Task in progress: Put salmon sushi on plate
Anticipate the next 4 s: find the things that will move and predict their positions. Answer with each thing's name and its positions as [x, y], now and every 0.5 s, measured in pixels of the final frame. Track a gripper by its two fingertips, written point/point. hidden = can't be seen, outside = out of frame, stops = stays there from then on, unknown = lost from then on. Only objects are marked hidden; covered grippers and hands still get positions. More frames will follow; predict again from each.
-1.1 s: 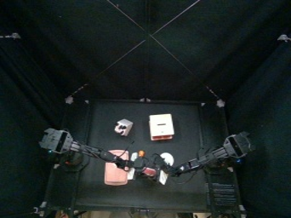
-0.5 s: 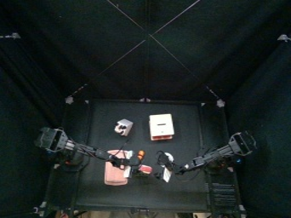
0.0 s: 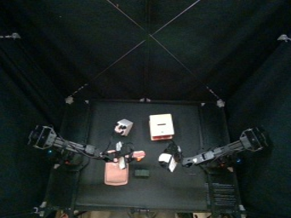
pink salmon sushi: [139, 154] [132, 149] [127, 149] [119, 154] [115, 160] [114, 162] [114, 163] [113, 166] [113, 167]
left gripper: [135, 152]/[135, 157] [128, 147]/[131, 152] [124, 148]/[127, 152] [116, 153]/[120, 156] [112, 159]/[117, 162] [111, 162]/[116, 164] [111, 163]/[116, 164] [111, 165]/[116, 167] [110, 166]/[116, 167]
right gripper: [163, 152]/[159, 162] [168, 143]/[164, 152] [174, 139]/[168, 148] stops

